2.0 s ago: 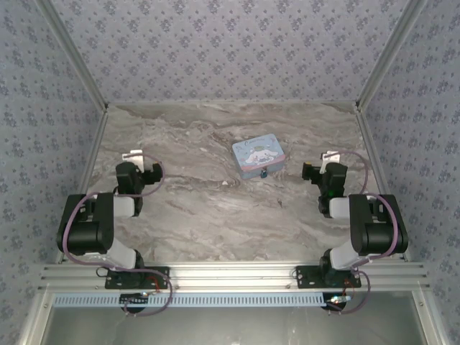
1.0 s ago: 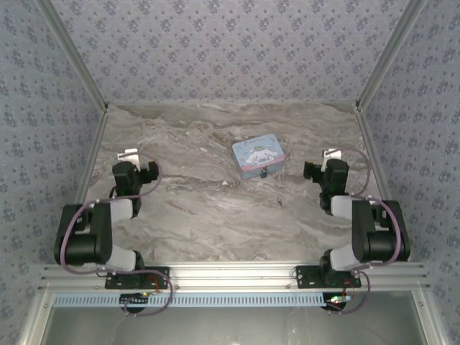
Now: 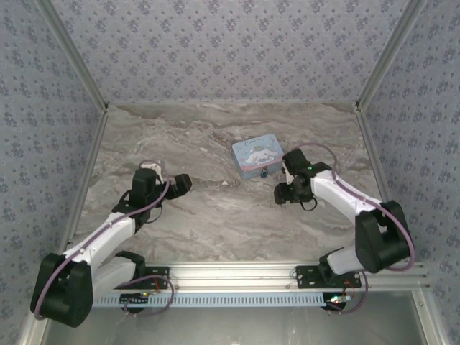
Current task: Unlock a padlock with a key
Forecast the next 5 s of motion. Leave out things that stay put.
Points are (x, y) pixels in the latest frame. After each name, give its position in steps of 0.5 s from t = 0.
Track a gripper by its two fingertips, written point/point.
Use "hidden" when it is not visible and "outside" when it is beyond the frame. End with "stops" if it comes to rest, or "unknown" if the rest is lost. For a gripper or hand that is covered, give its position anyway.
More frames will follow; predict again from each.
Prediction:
small metal key: (280, 203) (280, 203) (280, 203) (279, 202) (276, 191) (272, 169) (269, 162) (267, 162) (265, 162) (254, 166) (245, 175)
robot's left gripper: (165, 183)/(186, 176) (169, 184)/(189, 177) (169, 182)/(189, 175) (168, 180)/(189, 173) (180, 170)/(199, 169) (226, 159)/(237, 166) (255, 162)/(263, 170) (261, 162)/(265, 166) (263, 164)/(263, 164) (251, 165)/(251, 165) (242, 175)/(242, 175)
robot's right gripper: (281, 198)/(296, 196) (276, 199)/(284, 197) (279, 201)/(283, 199) (280, 199)/(281, 199) (278, 188)/(278, 188) (274, 163)/(274, 163) (273, 158)/(273, 158) (270, 159)/(270, 159) (268, 159)/(269, 161) (278, 163)/(289, 167) (260, 186)/(268, 171)

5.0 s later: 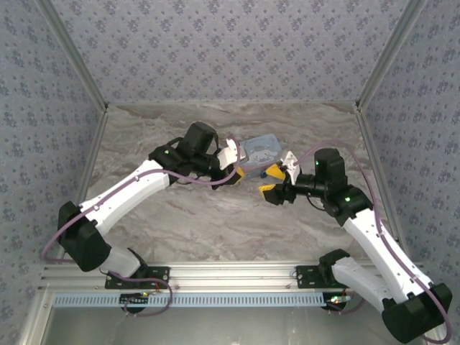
light blue tin box: (259, 156) (259, 156) (259, 156) (259, 156) (259, 156) (259, 156) (259, 156) (259, 156) (259, 156) (254, 160) (233, 164)
small teal padlock: (264, 174) hidden hidden hidden hidden hidden hidden (264, 174) (264, 174) (256, 178) (231, 182)
small metal key: (245, 175) (244, 175) (245, 175) (244, 175) (244, 175) (253, 173) (268, 170) (280, 167) stops
robot's left gripper: (242, 175)/(242, 175) (241, 174)/(241, 174) (241, 174)/(241, 174) (240, 174)/(240, 174) (239, 174)/(240, 175) (230, 155)/(237, 168) (209, 154)/(227, 154) (228, 165)/(245, 159) (231, 169)/(247, 164) (222, 172)/(238, 166) (198, 176)/(214, 169)
robot's right gripper: (259, 186)/(267, 170) (248, 177)/(252, 167) (248, 172)/(249, 170) (247, 174)/(248, 172) (247, 174)/(247, 174) (258, 173)/(258, 172) (279, 171)/(279, 171) (284, 169)/(285, 169) stops

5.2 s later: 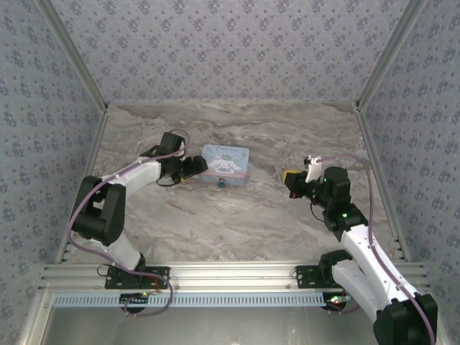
small metal key: (282, 170) (272, 166) (247, 163) (235, 161) (226, 160) (221, 162) (220, 162) (220, 162) (220, 162) (221, 162) (224, 164)
robot's left gripper: (187, 175)/(203, 167) (177, 170)/(195, 164) (185, 173)/(203, 175) (196, 180)/(211, 183) (198, 180)/(211, 183) (199, 185)/(212, 188) (203, 185)/(216, 189) (207, 182)/(218, 185) (210, 179)/(219, 182) (213, 176)/(220, 178) (216, 177)/(220, 178)
robot's right gripper: (286, 171)/(286, 171) (277, 168)/(277, 168) (251, 164)/(251, 163) (239, 165)/(239, 165) (228, 161)/(228, 161) (223, 164)/(224, 164) stops

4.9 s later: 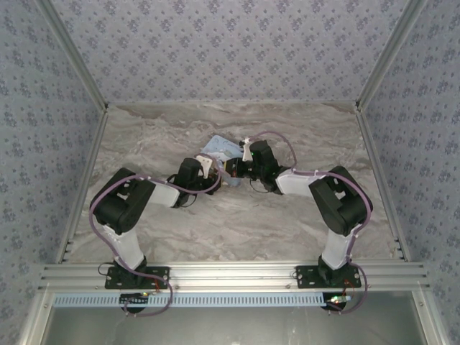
small teal padlock: hidden (221, 183) (229, 182) (229, 180) stops
small metal key: (221, 162) (233, 170) (241, 196) (240, 192) (238, 188) stops
robot's left gripper: (216, 176)/(220, 177) (218, 180)/(221, 181) (226, 184)/(229, 183) (229, 181)/(231, 180) (229, 180)/(231, 178) stops
robot's right gripper: (225, 163)/(225, 164) (236, 171)/(236, 170) (243, 196)/(243, 196) (241, 192)/(241, 192) (241, 189)/(241, 189) stops

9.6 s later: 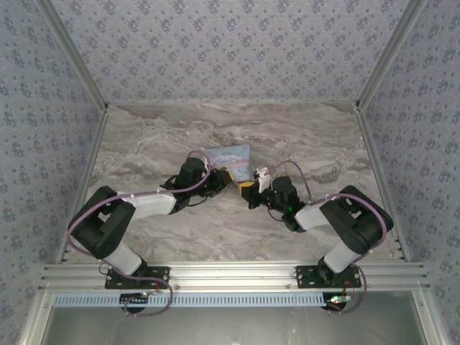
light blue tin box: (229, 164) (229, 164) (229, 163) (229, 162) (229, 162) (230, 162) (231, 162) (234, 162) (236, 162) stops
small teal padlock: (231, 179) (232, 179) (232, 178) (234, 182) (235, 186) (235, 186) (236, 186) stops
robot's left gripper: (230, 179)/(232, 177) (230, 178)/(233, 176) (231, 178)/(233, 176) (232, 182)/(234, 179) (229, 187)/(236, 181) (225, 185)/(231, 179) (229, 185)/(233, 180) (232, 186)/(236, 181) stops

